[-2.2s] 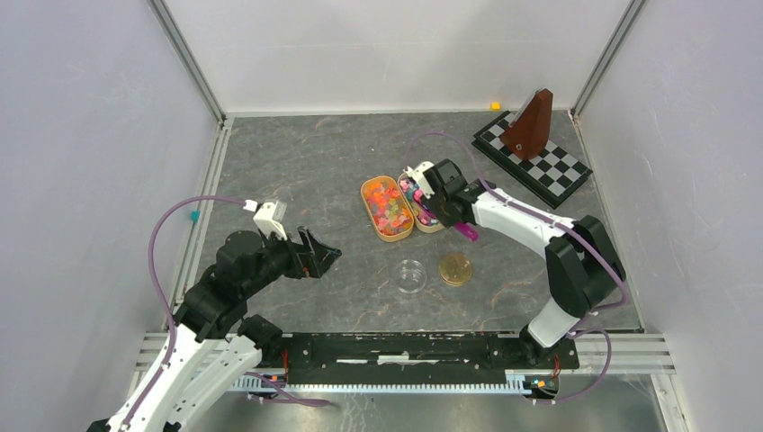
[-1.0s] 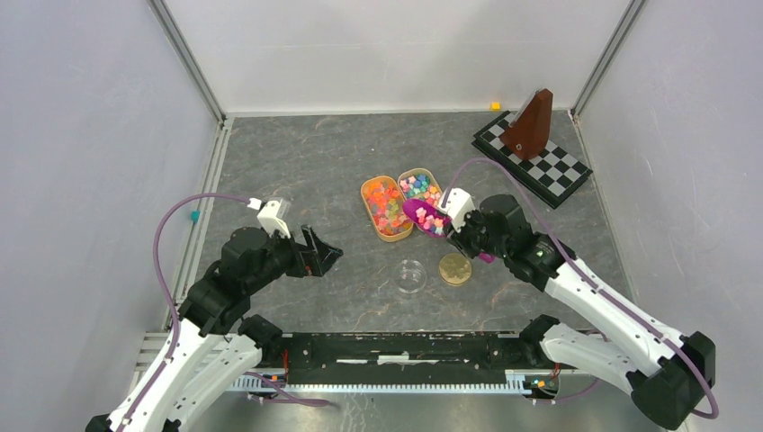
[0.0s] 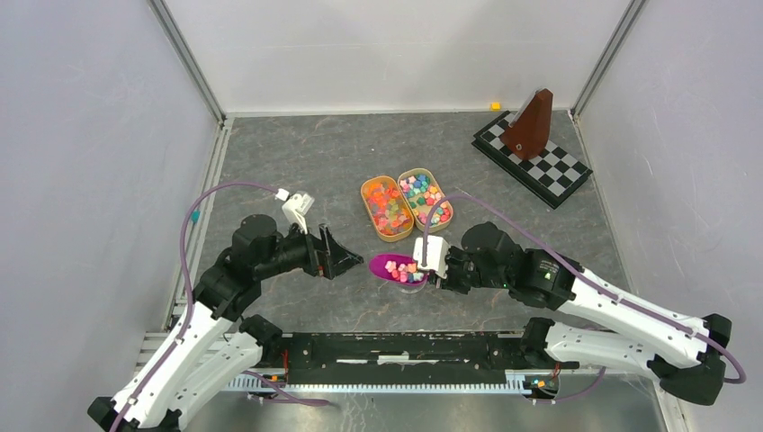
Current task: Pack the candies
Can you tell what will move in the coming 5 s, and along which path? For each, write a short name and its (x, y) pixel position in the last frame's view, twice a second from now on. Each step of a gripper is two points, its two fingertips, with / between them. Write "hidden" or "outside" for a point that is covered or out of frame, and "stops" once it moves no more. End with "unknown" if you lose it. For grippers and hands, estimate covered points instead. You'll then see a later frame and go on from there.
magenta plastic scoop: (409, 271) (404, 272) (410, 273) (412, 272) (424, 276) (435, 277) (438, 277) hidden hidden hidden hidden
robot's left gripper: (341, 252)/(362, 259) (352, 262)/(374, 272) (354, 260)/(375, 269) (353, 259)/(375, 267) (336, 252)/(361, 259) (326, 255)/(353, 263) stops
robot's right gripper: (428, 280)/(429, 270) (420, 280)/(421, 270) (424, 281)/(425, 270) (428, 280)/(429, 269) (447, 282)/(448, 272) (456, 282)/(457, 273) (459, 277)/(460, 268) (464, 272)/(465, 263) (469, 252)/(471, 243) (469, 228)/(472, 220) (453, 218)/(457, 211)

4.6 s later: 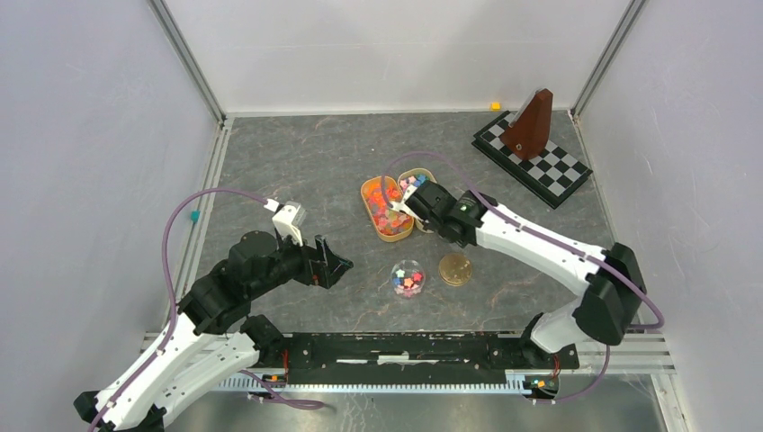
magenta plastic scoop: hidden hidden hidden hidden (435, 205) (437, 209) (439, 212) (444, 211) (444, 209) (428, 223) (412, 254)
robot's left gripper: (324, 253)/(351, 262) (324, 253)/(351, 262) (323, 253)/(351, 262) (324, 253)/(351, 261) (322, 252)/(350, 260) (322, 252)/(350, 259) (321, 251)/(350, 258) (321, 251)/(350, 258) (321, 251)/(350, 258) (332, 240)/(360, 249) (344, 237)/(370, 248)
robot's right gripper: (465, 224)/(468, 216) (453, 219)/(456, 211) (449, 217)/(452, 209) (437, 207)/(440, 200) (438, 214)/(442, 207) (438, 214)/(443, 208) (440, 214)/(445, 209) (448, 211)/(454, 206) (450, 211)/(456, 206) (439, 234)/(444, 226) (428, 268)/(430, 259)

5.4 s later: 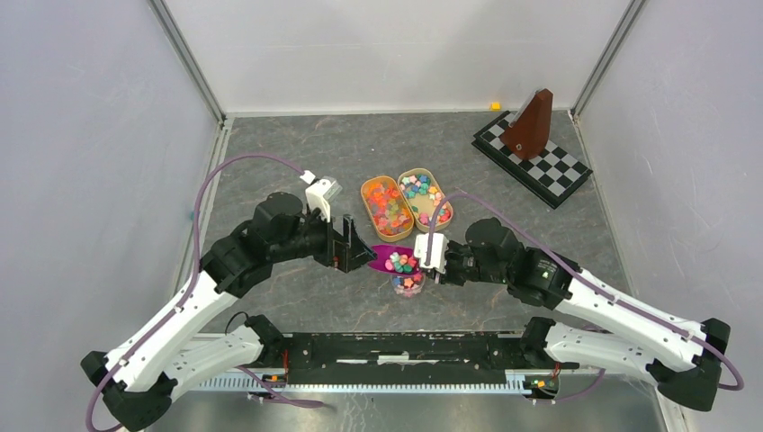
magenta plastic scoop: (408, 261) (409, 263) (411, 264) (418, 266) (425, 269) (435, 272) (438, 273) hidden hidden (439, 211) hidden
robot's left gripper: (350, 244)/(375, 255) (350, 248)/(375, 259) (350, 248)/(375, 259) (349, 247)/(374, 259) (332, 243)/(359, 254) (327, 249)/(355, 260) stops
robot's right gripper: (421, 270)/(423, 260) (426, 270)/(427, 260) (428, 272)/(429, 261) (431, 271)/(432, 260) (447, 274)/(448, 264) (457, 276)/(458, 267) (458, 276)/(459, 267) (463, 268)/(464, 259) (468, 238)/(471, 229) (461, 222)/(464, 214) (452, 215)/(455, 207)

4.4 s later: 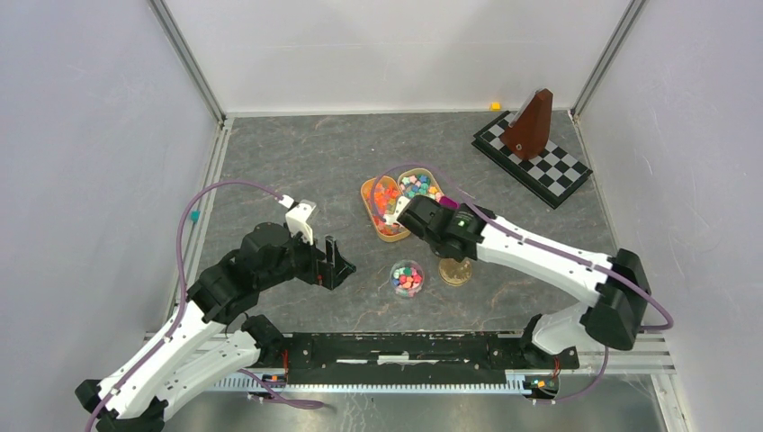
magenta plastic scoop: (439, 211) hidden hidden hidden hidden (438, 208) (439, 211) (443, 211) (444, 213) (434, 225) (422, 242)
robot's left gripper: (327, 256)/(354, 267) (324, 254)/(352, 265) (324, 254)/(352, 265) (324, 254)/(352, 265) (323, 253)/(352, 264) (324, 253)/(352, 264) (324, 254)/(353, 264) (324, 253)/(353, 264) (324, 253)/(353, 264) (328, 253)/(356, 263) (338, 241)/(365, 252)
robot's right gripper: (463, 223)/(466, 215) (455, 216)/(457, 208) (445, 209)/(447, 202) (440, 203)/(442, 196) (437, 207)/(441, 200) (436, 212)/(440, 206) (444, 216)/(449, 210) (451, 215)/(457, 210) (452, 216)/(458, 210) (443, 234)/(447, 227) (433, 252)/(436, 244)

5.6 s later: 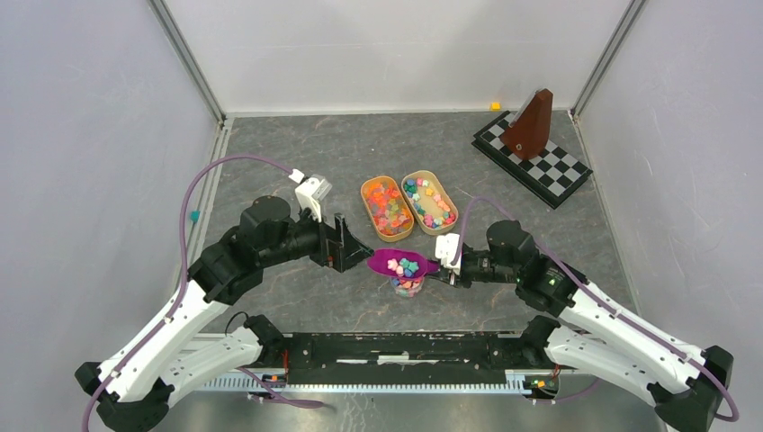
magenta plastic scoop: (409, 265) (411, 260) (413, 258) (415, 256) (422, 258) (433, 266) (437, 270) hidden hidden hidden hidden
robot's left gripper: (348, 239)/(372, 251) (349, 241)/(373, 252) (350, 240)/(374, 251) (352, 237)/(375, 250) (343, 240)/(367, 251) (336, 248)/(362, 258) (328, 249)/(355, 258) (325, 249)/(353, 258) (320, 248)/(348, 257) (315, 248)/(344, 257) (314, 250)/(343, 260)
robot's right gripper: (423, 273)/(424, 263) (424, 268)/(425, 258) (428, 267)/(429, 257) (431, 267)/(432, 256) (442, 265)/(443, 255) (455, 271)/(456, 262) (456, 274)/(457, 265) (457, 273)/(458, 264) (456, 258)/(457, 248) (444, 240)/(446, 232) (432, 228)/(434, 220)

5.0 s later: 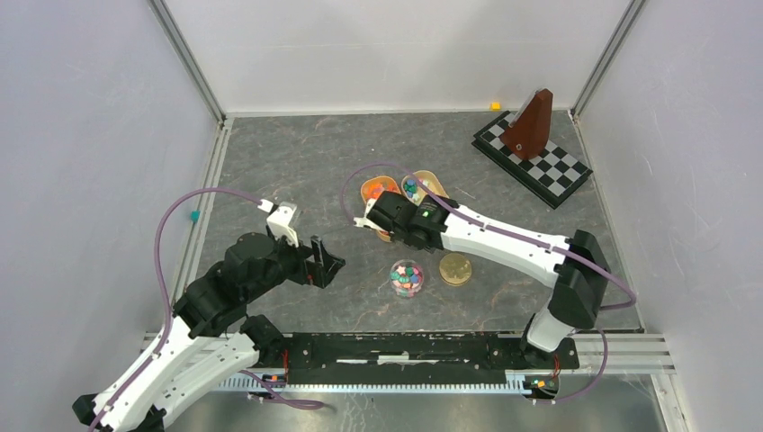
magenta plastic scoop: hidden hidden hidden hidden (404, 216) (404, 218) (410, 218) (415, 216) (416, 214) (416, 237) (413, 261)
robot's left gripper: (314, 250)/(343, 260) (310, 249)/(340, 258) (308, 248)/(338, 257) (308, 248)/(338, 257) (308, 248)/(338, 257) (307, 247)/(337, 256) (307, 247)/(338, 256) (308, 248)/(339, 256) (313, 249)/(343, 258) (328, 246)/(355, 259) (353, 247)/(376, 260)
robot's right gripper: (432, 228)/(434, 220) (424, 229)/(426, 221) (418, 227)/(420, 219) (412, 224)/(415, 217) (409, 224)/(413, 217) (409, 223)/(414, 217) (416, 224)/(422, 218) (424, 224)/(430, 218) (430, 226)/(436, 220) (434, 246)/(437, 237) (433, 269)/(433, 260)

